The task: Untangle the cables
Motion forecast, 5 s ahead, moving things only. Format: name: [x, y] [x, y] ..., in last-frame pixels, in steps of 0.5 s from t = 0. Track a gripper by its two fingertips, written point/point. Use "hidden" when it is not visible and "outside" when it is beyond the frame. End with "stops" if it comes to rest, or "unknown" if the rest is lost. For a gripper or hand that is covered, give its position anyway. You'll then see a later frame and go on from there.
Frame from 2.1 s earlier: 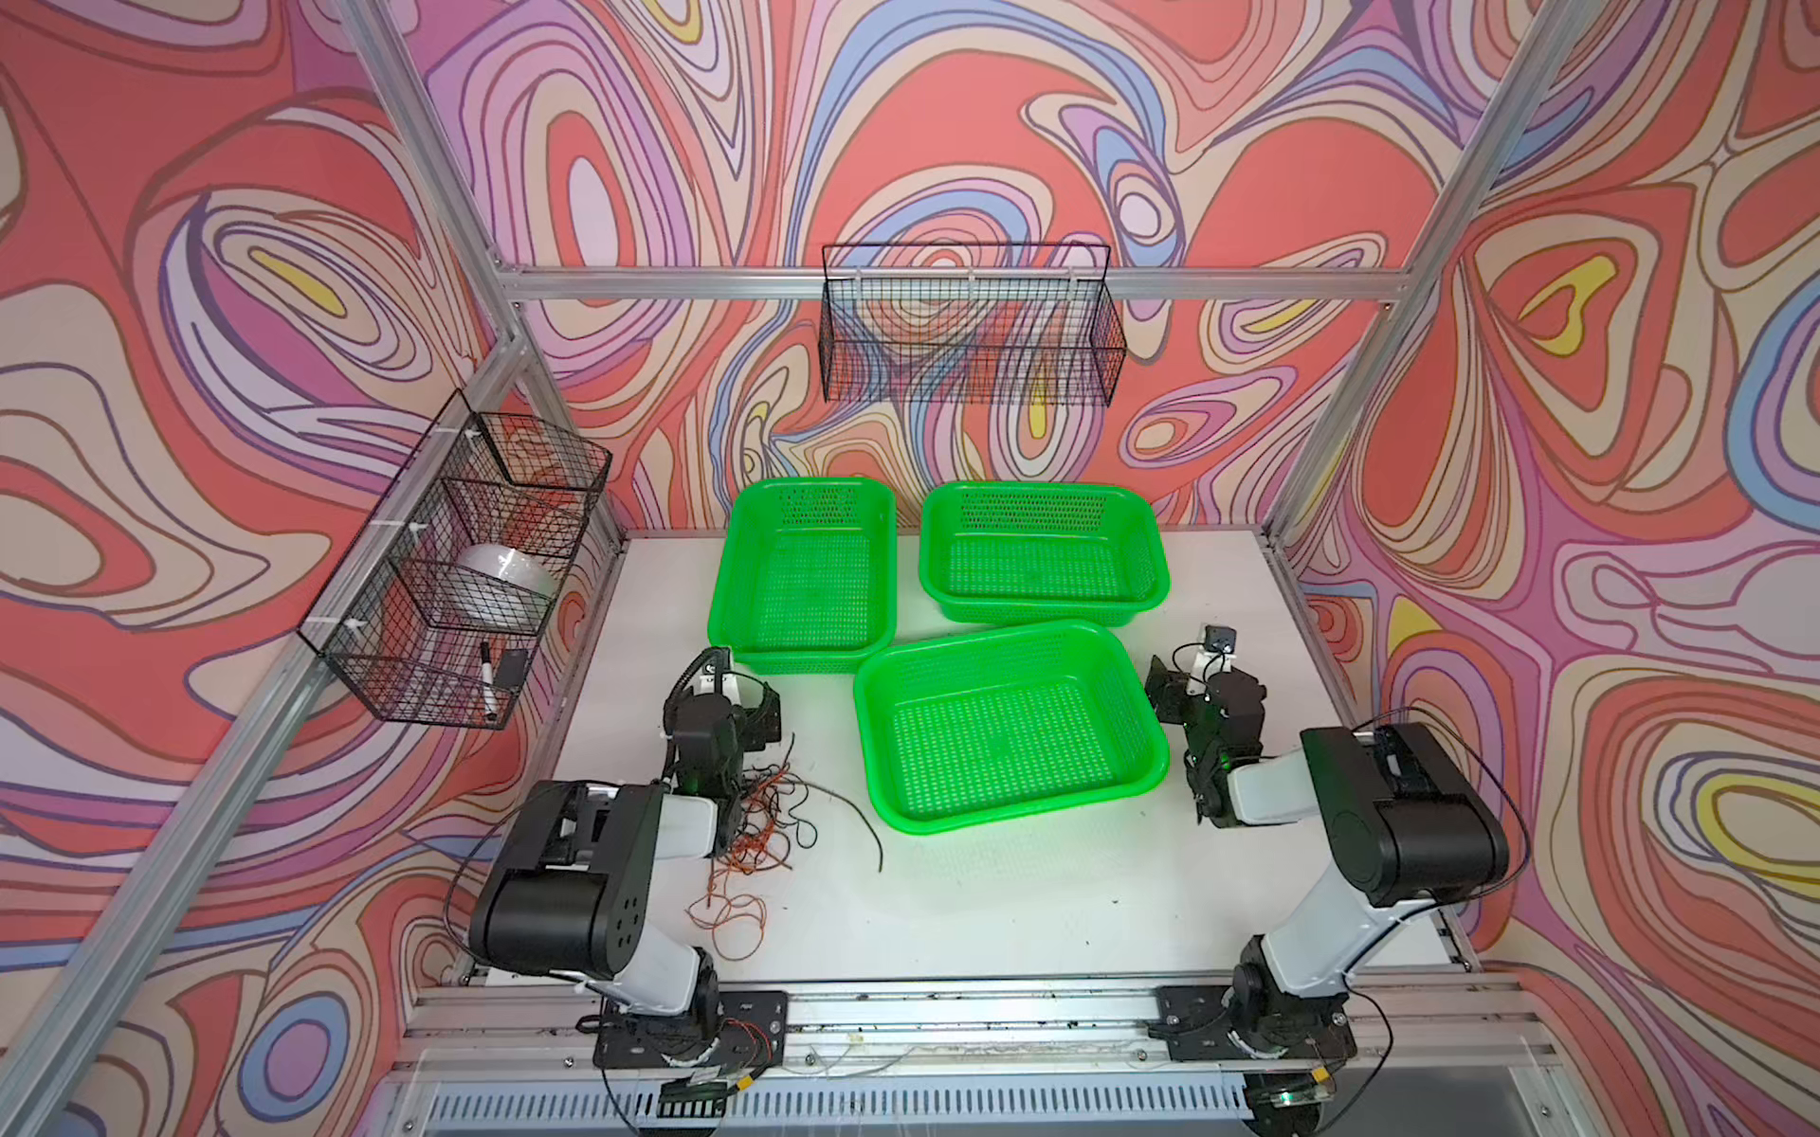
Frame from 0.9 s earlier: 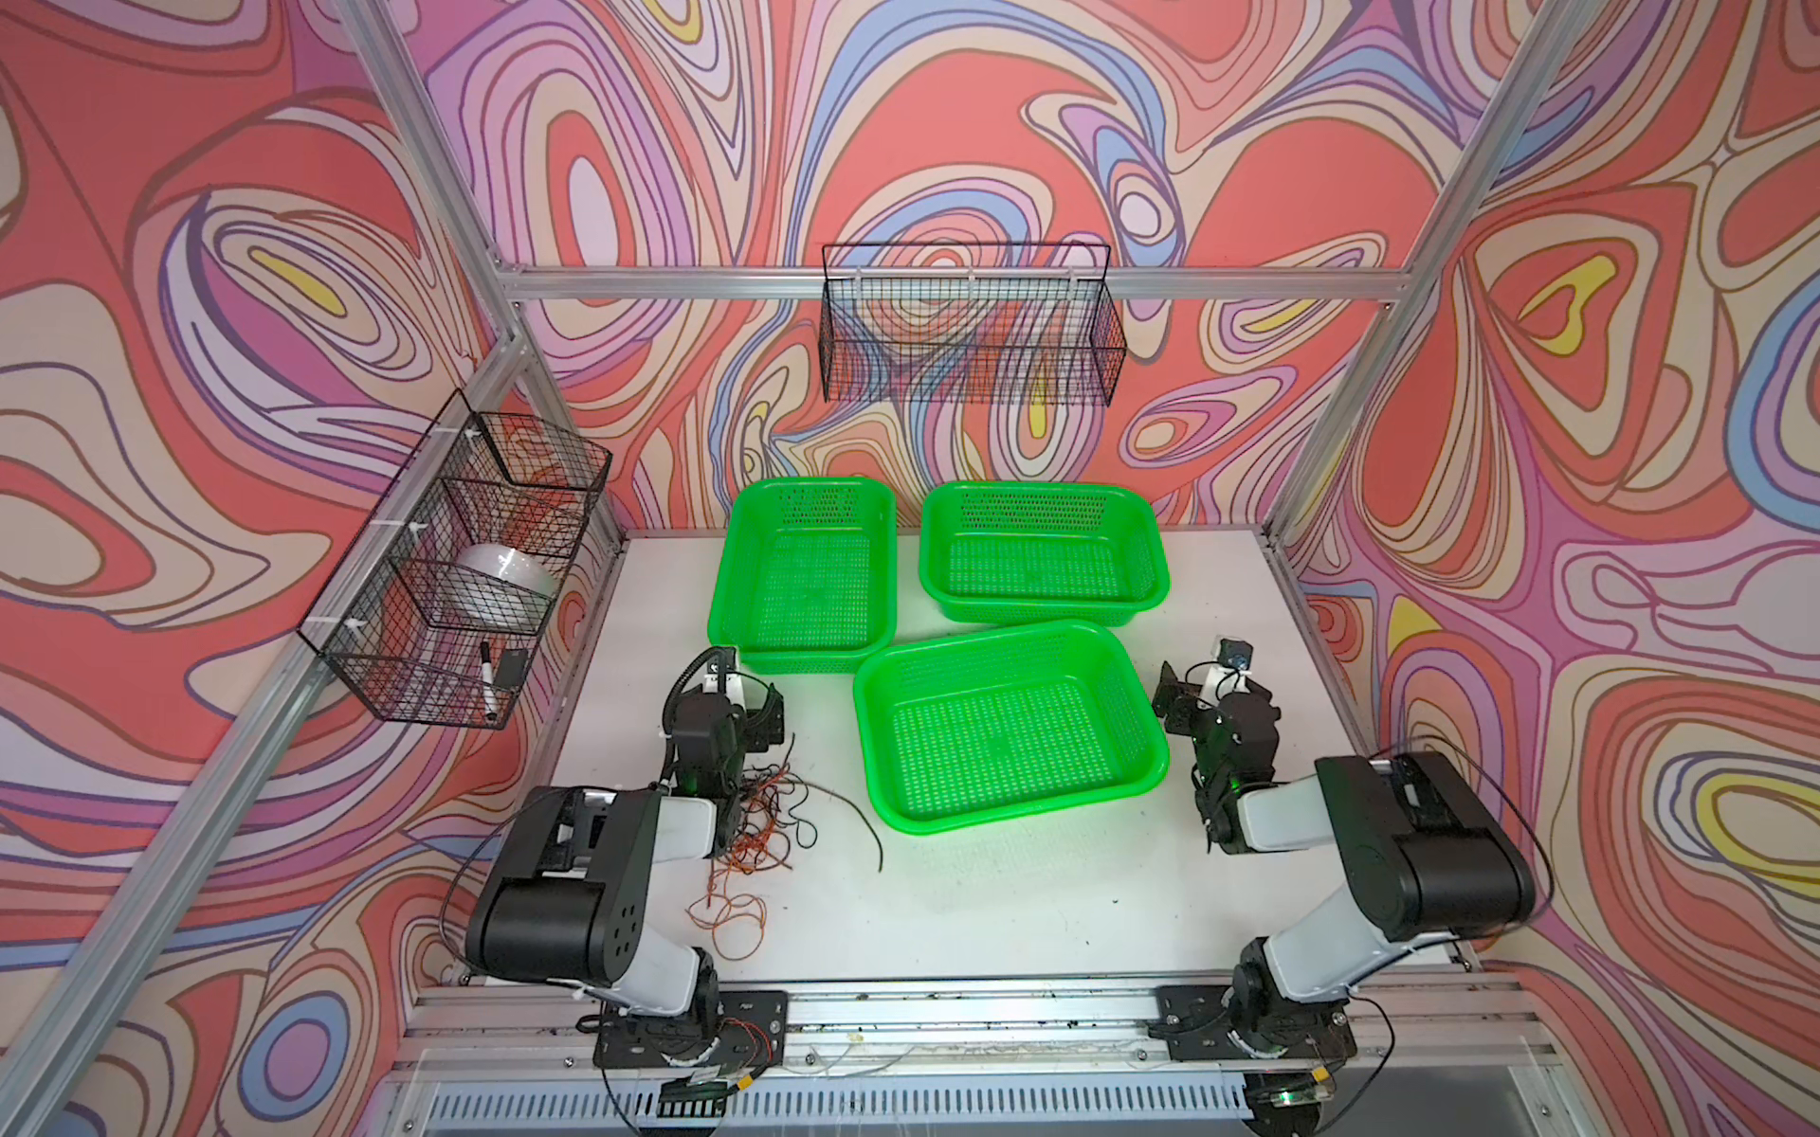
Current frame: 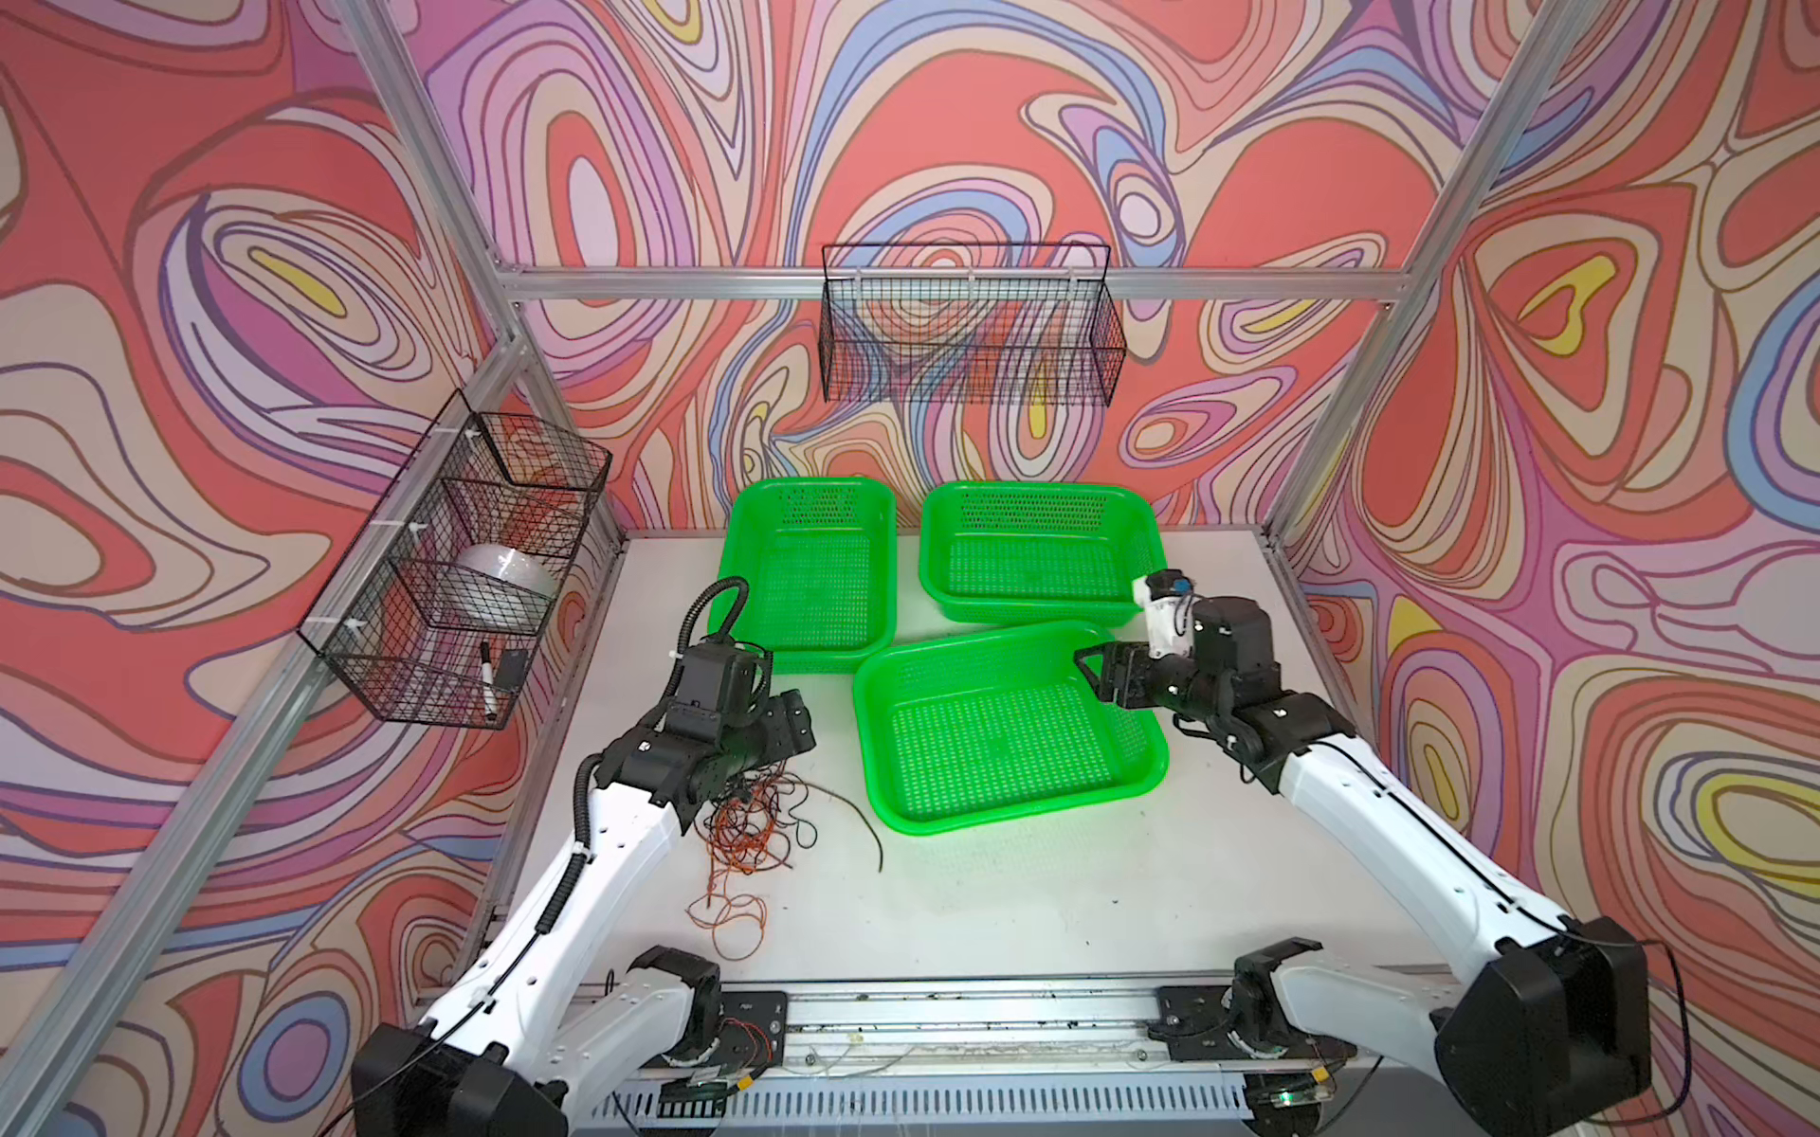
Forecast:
red cable: [739, 861] [739, 861] [739, 861] [739, 861] [739, 859] [747, 822] [776, 781] [799, 773] [818, 740] [823, 715] [824, 695]
orange cable: [751, 819] [751, 819] [751, 819] [751, 819] [751, 814] [776, 780] [812, 751] [830, 740] [838, 737] [839, 746] [839, 759]
black cable: [796, 813] [796, 813] [796, 813] [796, 813] [796, 811] [815, 789] [842, 771] [858, 761] stops
robot's left gripper: [744, 739]/[807, 717] [757, 782]/[809, 740] [747, 769]/[789, 719] [756, 764]/[785, 724] [771, 739]/[773, 737] [822, 690]/[824, 689] [833, 655]/[835, 654] [842, 632]/[844, 632] [820, 640]/[850, 634] [757, 664]/[824, 667] [811, 678]/[866, 689]
robot's right gripper: [1074, 658]/[1118, 656] [1040, 711]/[1081, 712] [1085, 694]/[1125, 698] [1096, 665]/[1130, 669] [1066, 641]/[1091, 640] [1040, 640]/[1062, 635] [923, 701]/[945, 679] [856, 683]/[873, 664] [860, 651]/[860, 651] [861, 628]/[861, 628] [848, 601]/[848, 601]

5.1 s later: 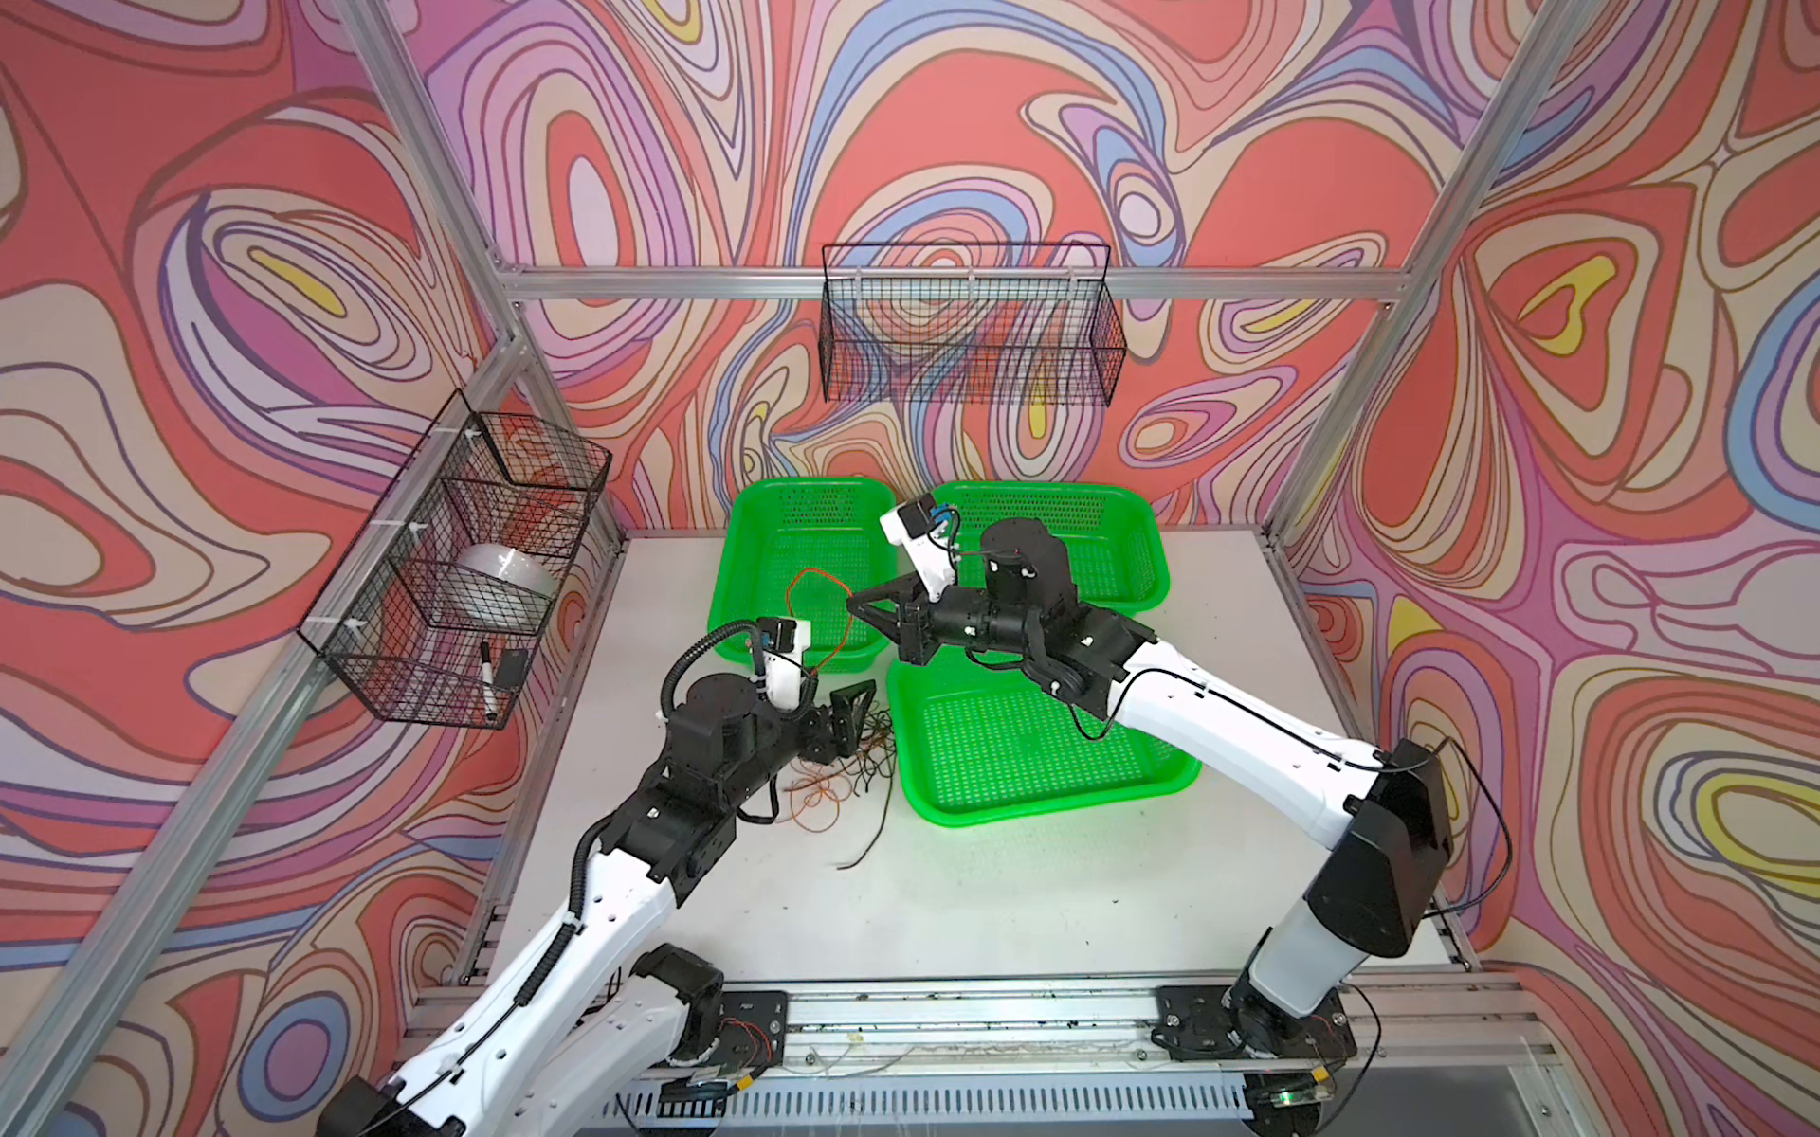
red cable: [825, 691] [826, 680] [831, 679] [836, 671] [838, 657] [834, 659] [826, 623] [834, 572] [842, 541] [842, 551] [844, 577]
black cable: [867, 765] [866, 758] [866, 753] [854, 744] [836, 732] [834, 740] [823, 742] [830, 751] [836, 756] stops
robot's left gripper: [819, 671]/[873, 685] [746, 679]/[806, 684] [782, 687]/[845, 695] [832, 634]/[834, 634] [808, 591]/[810, 592] [803, 595]/[805, 595] [805, 556]/[807, 556] [798, 473]/[800, 473] [800, 467]/[802, 467] [803, 471]/[805, 471] [817, 493]/[819, 493]
robot's right gripper: [849, 604]/[849, 604] [851, 565]/[851, 565] [860, 573]/[860, 573] [900, 583]/[900, 583] [897, 628]/[916, 607] [832, 695]/[850, 674] [826, 722]/[826, 722] [816, 733]/[816, 733] [832, 708]/[834, 707] [845, 699]/[874, 667] [804, 669]/[824, 640]

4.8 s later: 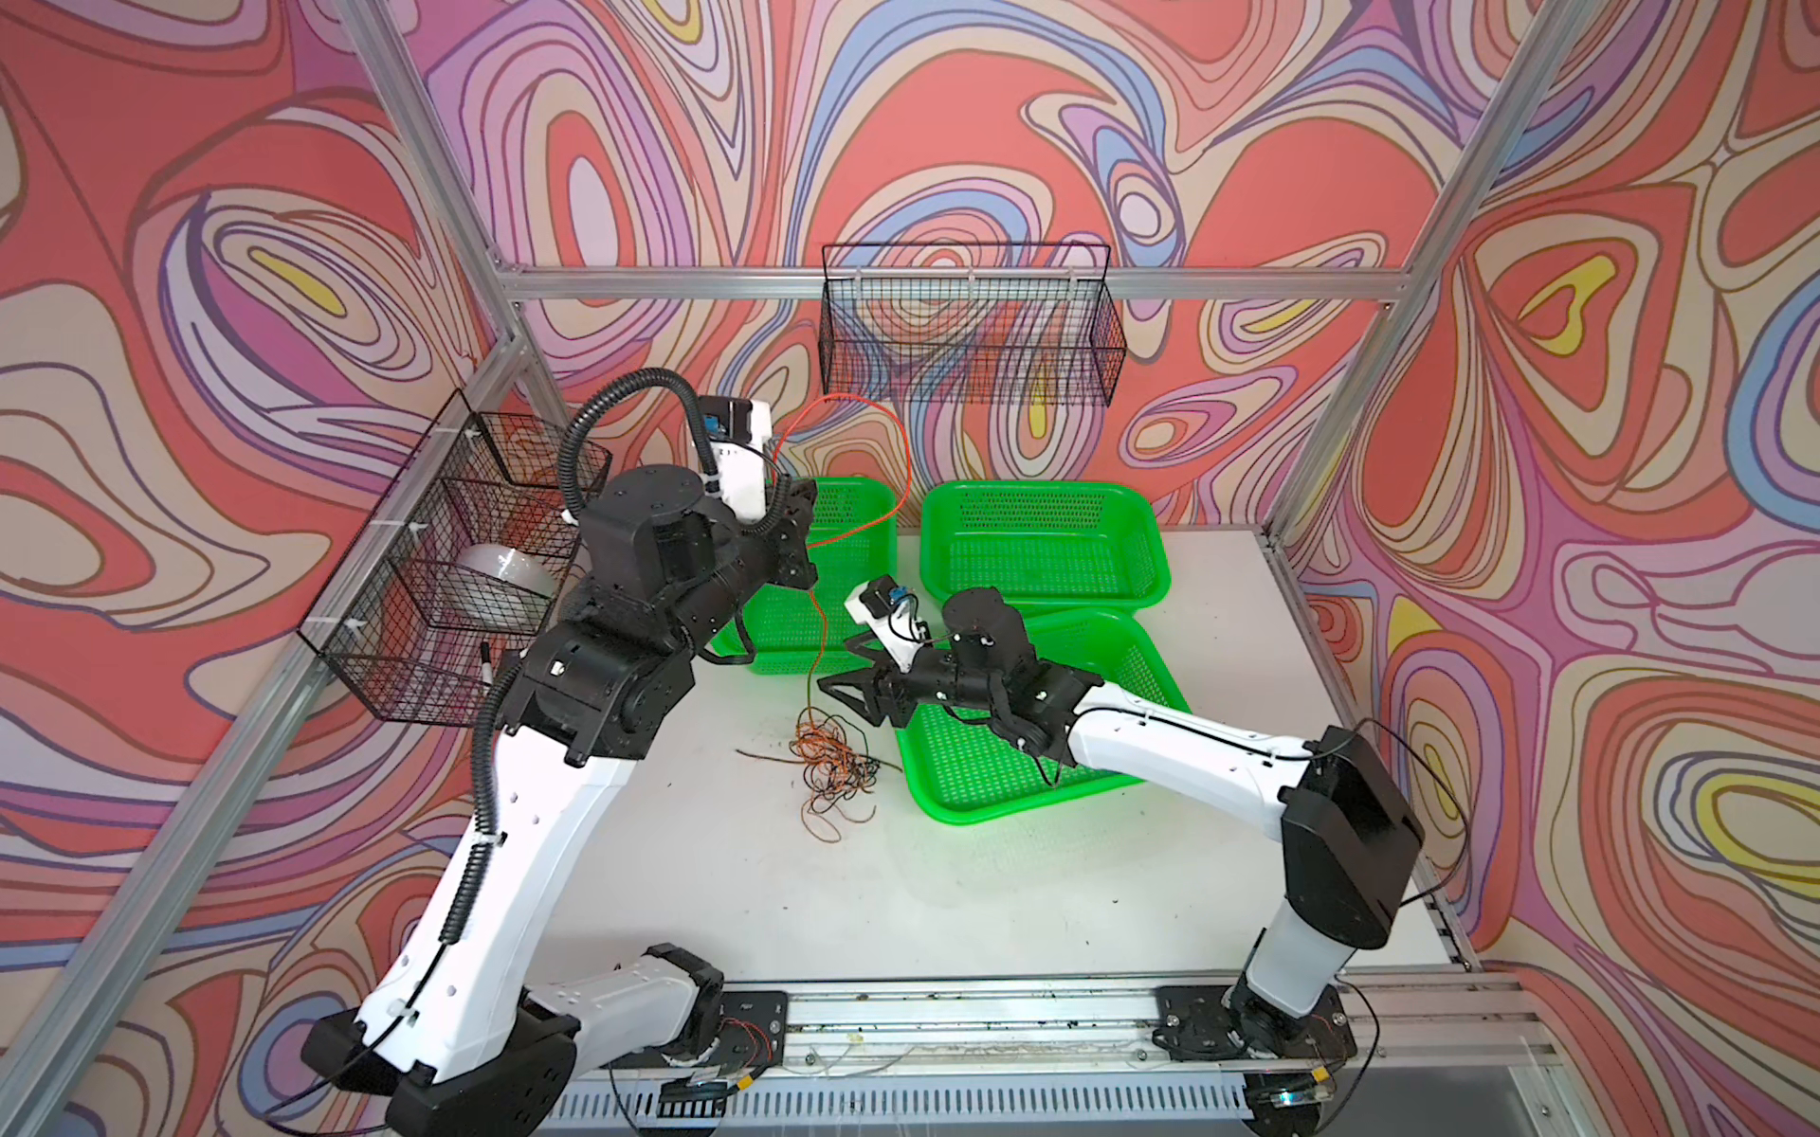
red cable: [842, 568] [841, 596] [836, 644] [836, 713] [838, 725] [843, 716] [849, 711] [902, 642] [972, 578] [1000, 584] [1018, 596]
orange cable: [825, 762] [826, 767] [834, 763] [848, 747] [853, 746] [855, 750] [858, 753] [854, 737] [846, 721] [835, 737] [823, 758]
robot's left gripper: [812, 486]/[814, 486] [815, 513]/[817, 513] [785, 581]/[839, 577] [732, 644]/[800, 642] [762, 709]/[814, 724] [796, 708]/[834, 747] [836, 724]/[839, 728] [826, 718]/[828, 721] [800, 726]/[801, 728] [771, 735]/[773, 736] [775, 726]/[780, 730]
robot's right gripper: [819, 683]/[842, 648] [810, 668]/[810, 668] [821, 662]/[821, 662] [847, 619]/[847, 619] [839, 626]/[839, 626] [826, 636]/[826, 636] [828, 639]/[828, 639] [908, 541]/[908, 541] [1049, 446]/[1049, 446] [1135, 407]/[1135, 407] [1100, 437]/[1100, 437]

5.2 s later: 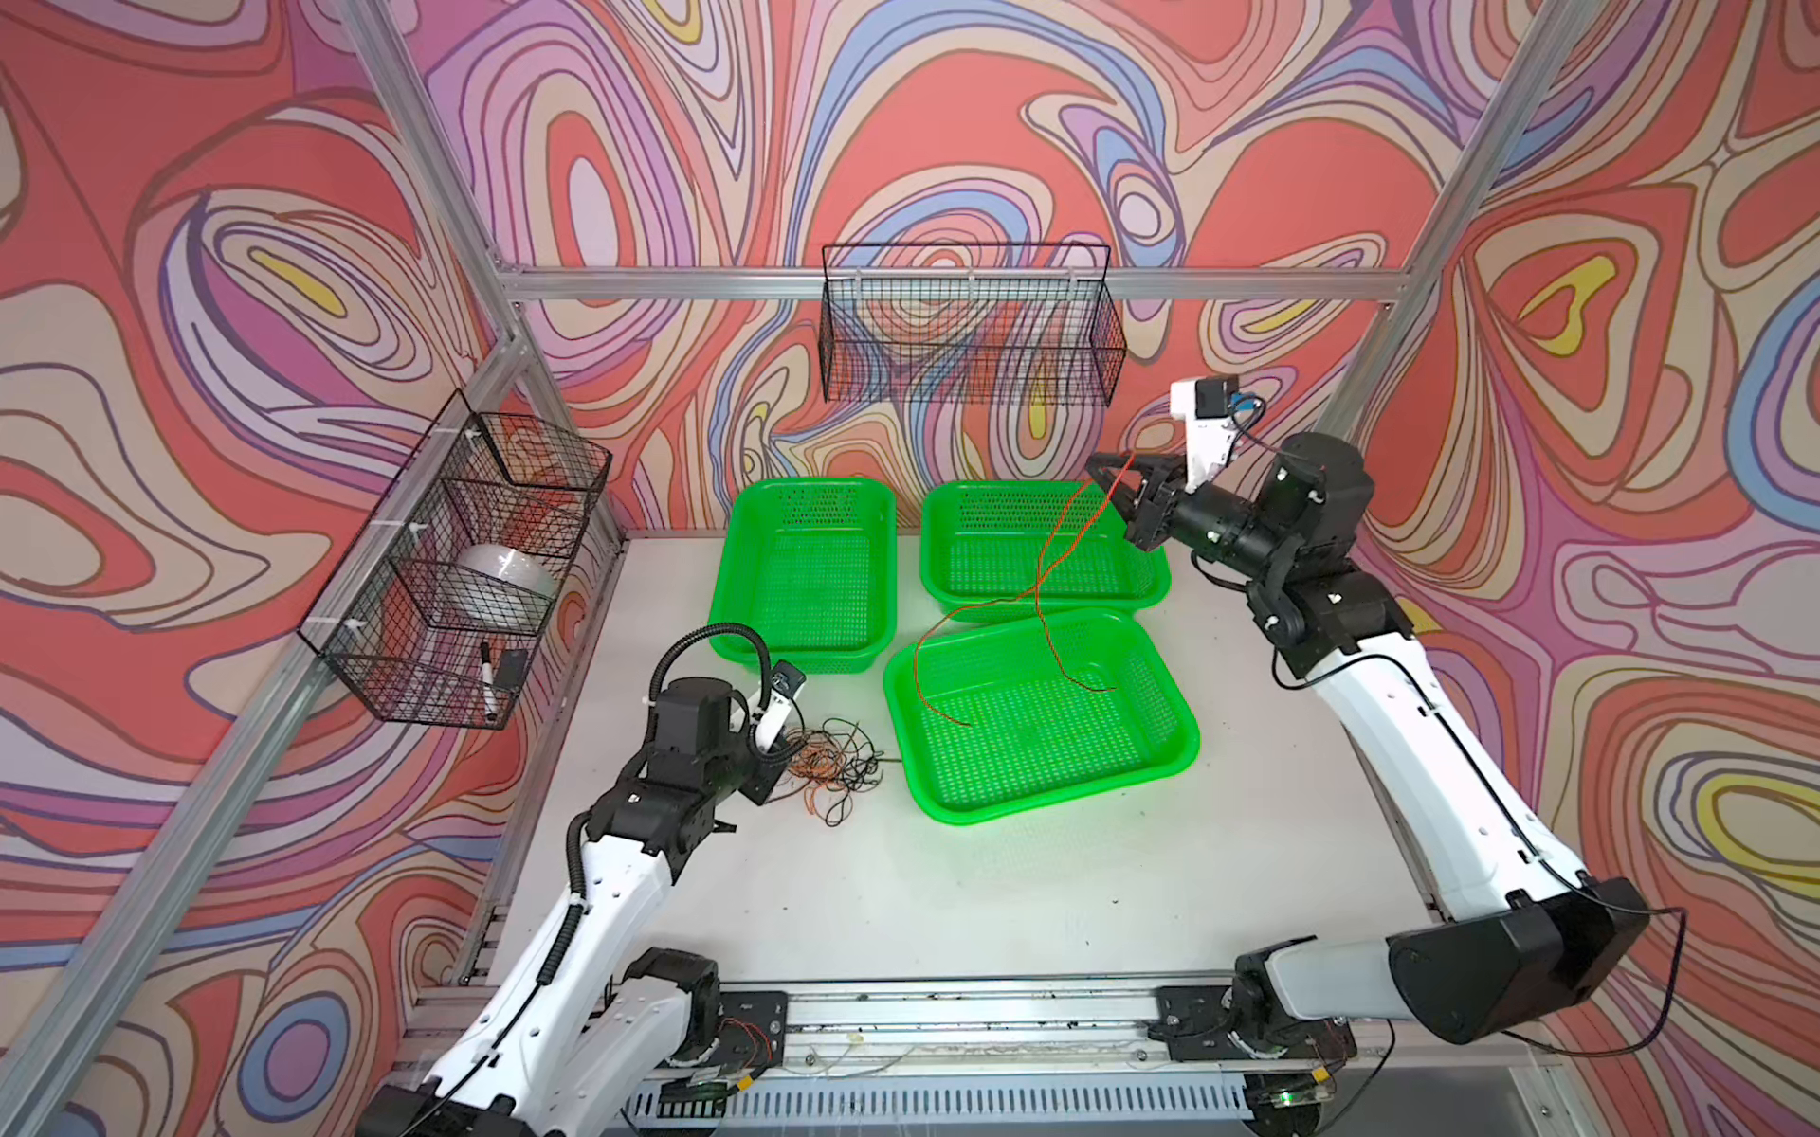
red cable: [1024, 600] [1019, 643] [1014, 687] [1010, 731] stops
orange cable: [819, 765] [818, 769] [817, 774] [816, 779] [816, 779] [825, 770] [830, 753] [830, 738] [834, 723] [842, 692] [846, 696]
robot's left gripper: [775, 725]/[782, 730] [767, 715]/[793, 731] [807, 731]/[834, 750] [840, 734]/[866, 756] [857, 738]/[869, 747] [859, 697]/[860, 698] [845, 636]/[846, 637] [841, 619]/[843, 620] [797, 603]/[845, 631] [711, 655]/[788, 664] [784, 682]/[832, 690]
robot's right gripper: [1088, 463]/[1088, 463] [1065, 576]/[1065, 576] [1049, 653]/[1069, 651] [1062, 649]/[1097, 646] [1043, 656]/[1075, 651] [991, 666]/[1015, 654] [878, 694]/[893, 670] [832, 700]/[845, 677] [827, 678]/[827, 678] [839, 655]/[839, 655] [840, 665]/[840, 665]

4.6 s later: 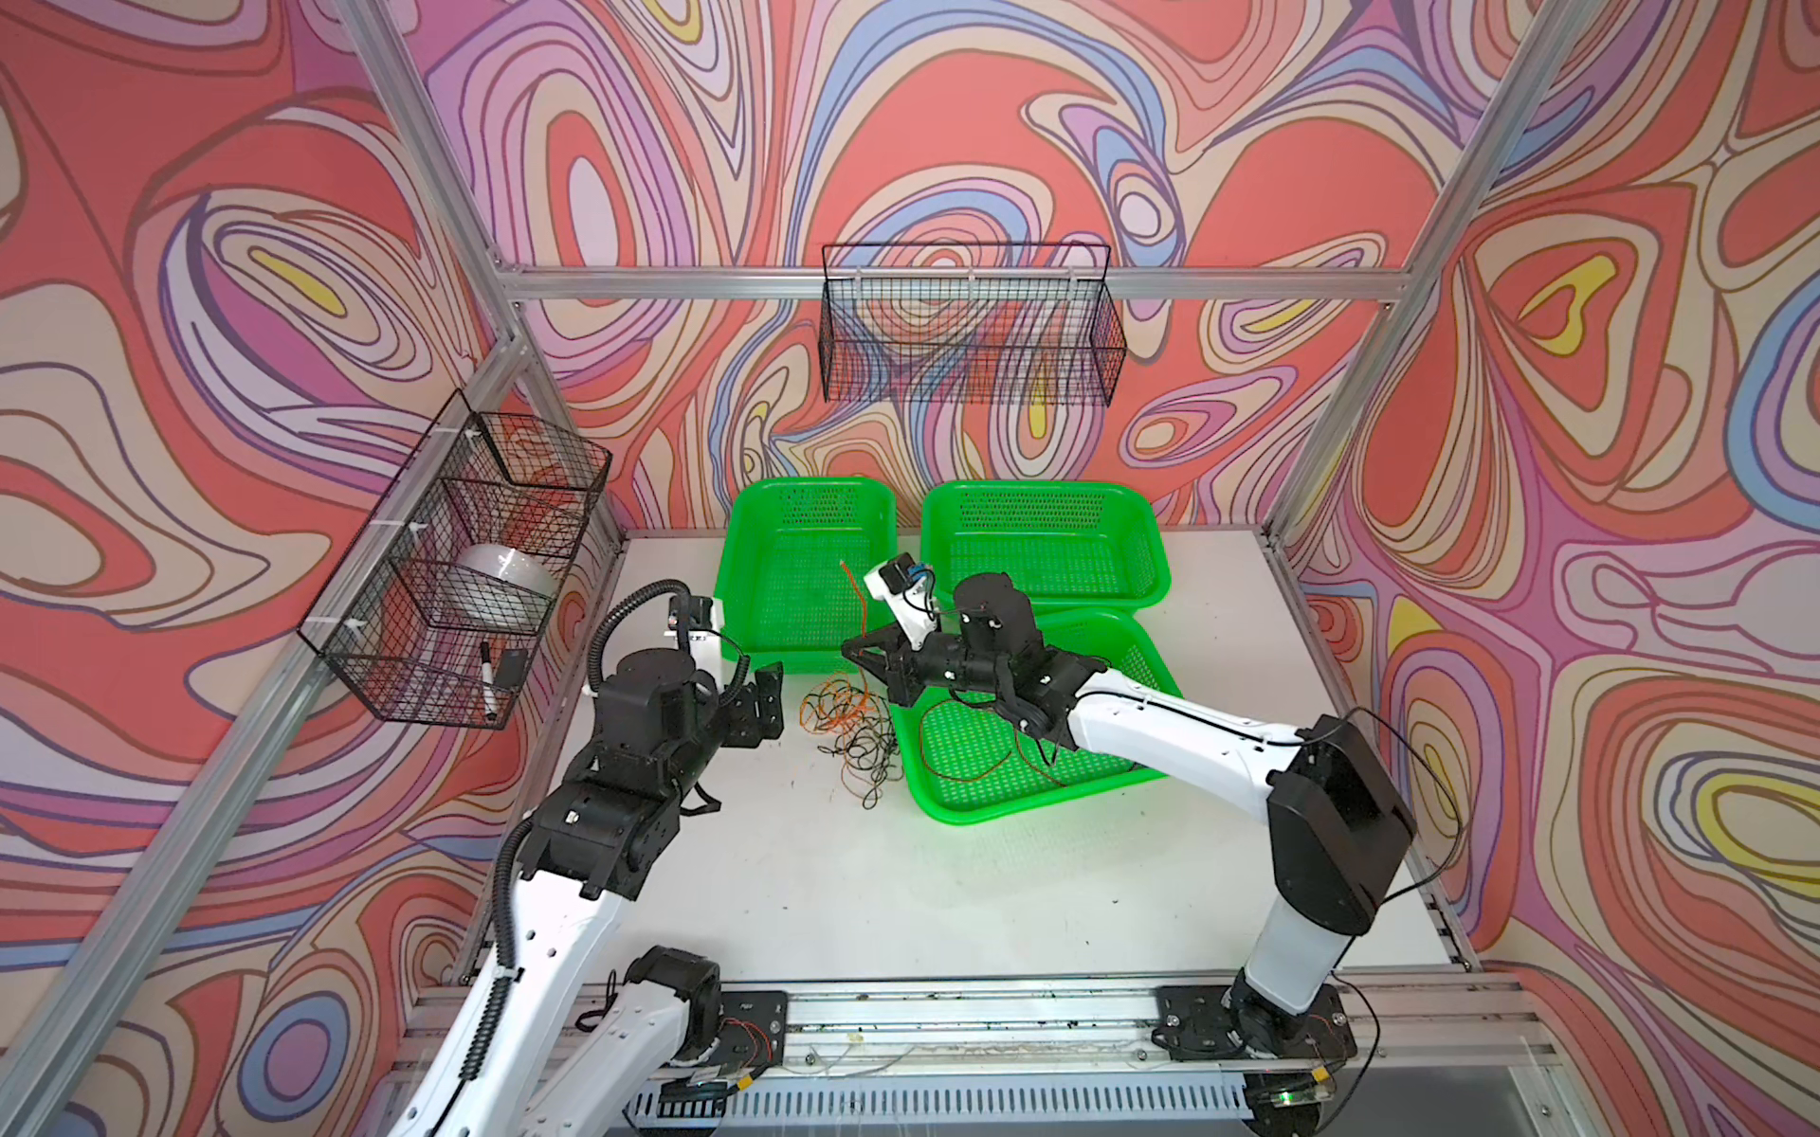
orange cable: [845, 682] [847, 700] [847, 706] [847, 699] [851, 681] [859, 662] [859, 644] [858, 630] [867, 624] [875, 618] [883, 614]
robot's left gripper: [707, 665]/[781, 667] [800, 687]/[843, 699] [820, 707]/[856, 717] [835, 712]/[836, 712] [804, 716]/[806, 717] [779, 732]/[780, 732] [763, 711]/[805, 710] [784, 710]/[836, 710] [841, 718]/[893, 713] [848, 702]/[860, 701] [796, 690]/[798, 690]
robot's right gripper: [842, 650]/[842, 650] [839, 670]/[839, 670] [834, 668]/[834, 668] [834, 656]/[834, 656] [864, 610]/[864, 610] [889, 587]/[889, 587] [871, 559]/[871, 559] [873, 561]/[873, 561] [876, 557]/[876, 557] [880, 559]/[880, 559] [931, 526]/[931, 526]

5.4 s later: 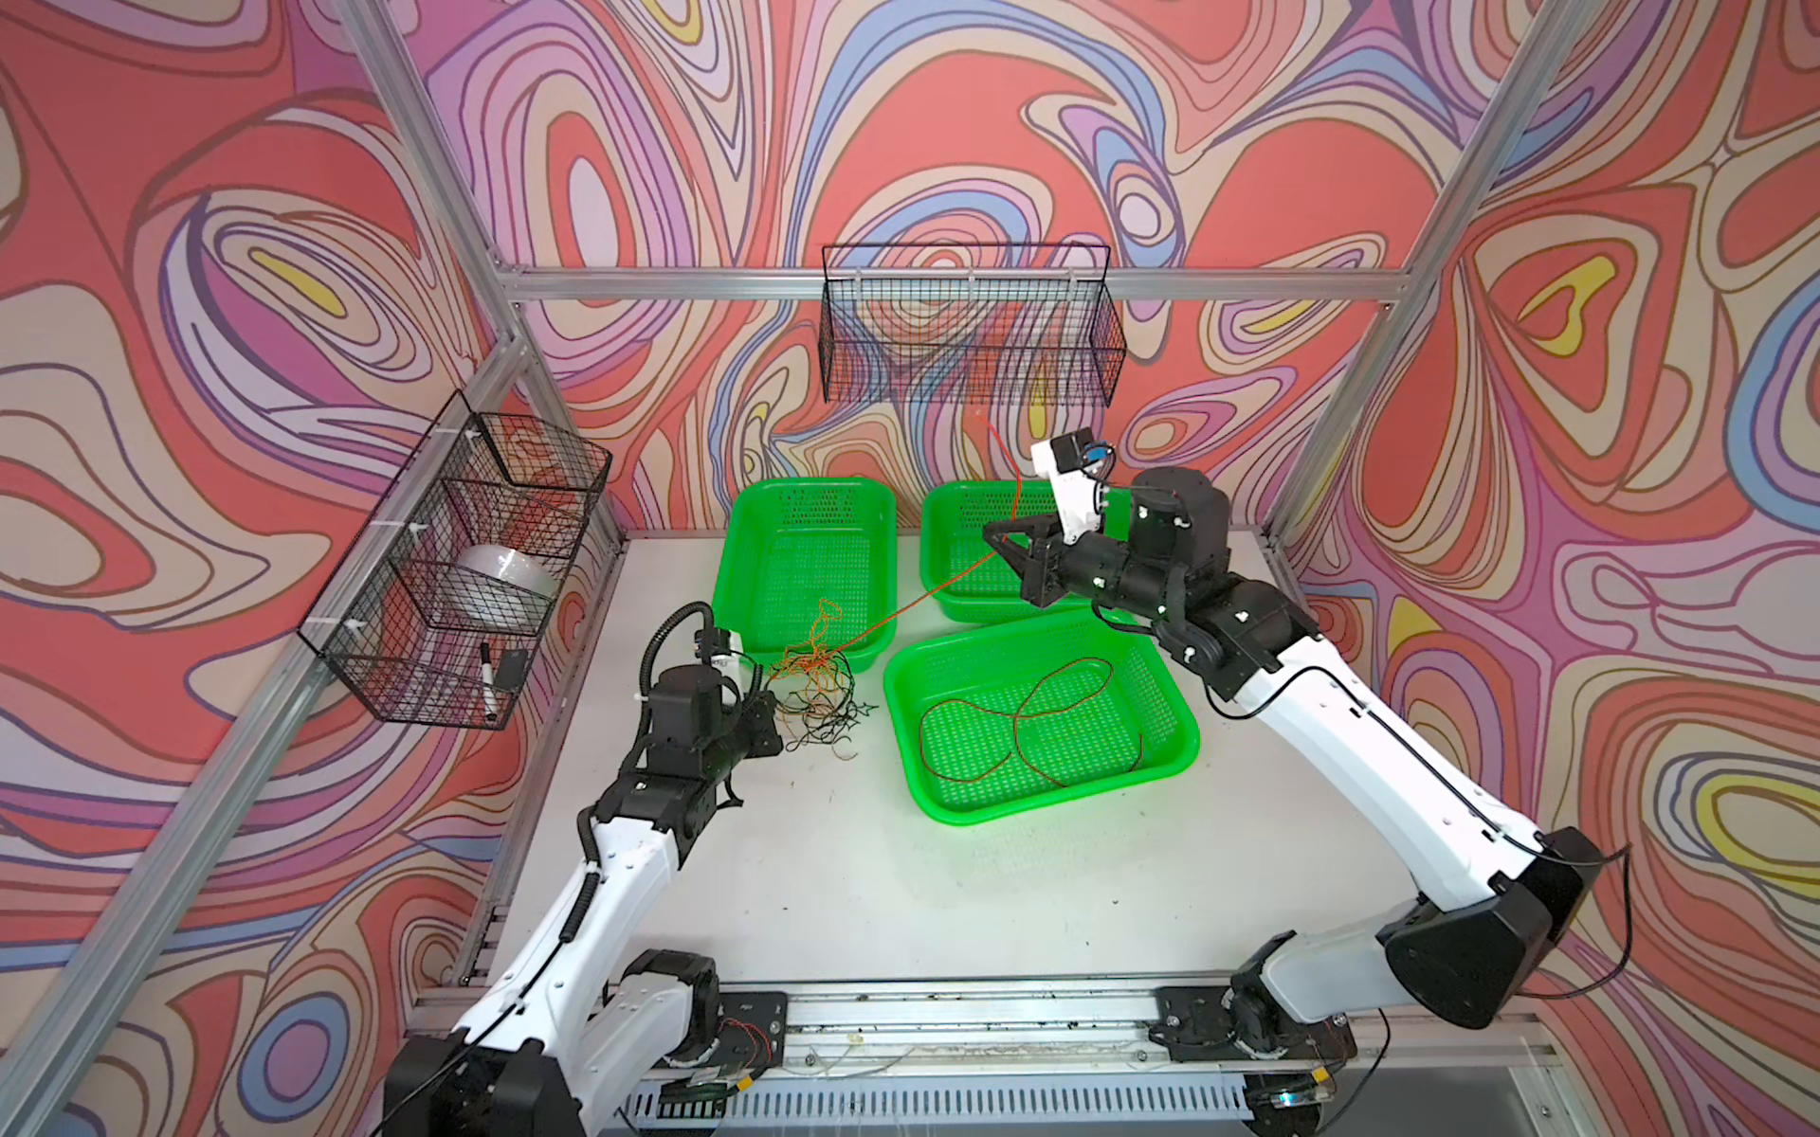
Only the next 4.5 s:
orange cable: [887, 614] [916, 614] [918, 629] [907, 674] [910, 677] [904, 665] [893, 648] [894, 637] [894, 633] [895, 585]
black cable: [819, 708] [828, 696] [837, 717] [864, 782] [864, 785] [877, 799] [879, 799] [880, 799] [880, 797] [867, 775]
robot's left gripper: [766, 698]/[768, 698] [766, 699]/[767, 699] [759, 706]/[768, 704] [741, 709]/[782, 703] [850, 699]/[891, 705] [861, 705]/[896, 708] [797, 690]/[844, 694] [822, 748]/[864, 758] [843, 750]/[888, 761] [871, 739]/[879, 739]
robot's right gripper: [987, 529]/[987, 529] [1068, 525]/[1068, 525] [1063, 543]/[1063, 543] [990, 574]/[990, 574] [965, 585]/[965, 585] [938, 580]/[938, 580] [916, 539]/[916, 539] [919, 522]/[919, 522] [903, 525]/[903, 525] [897, 516]/[897, 516]

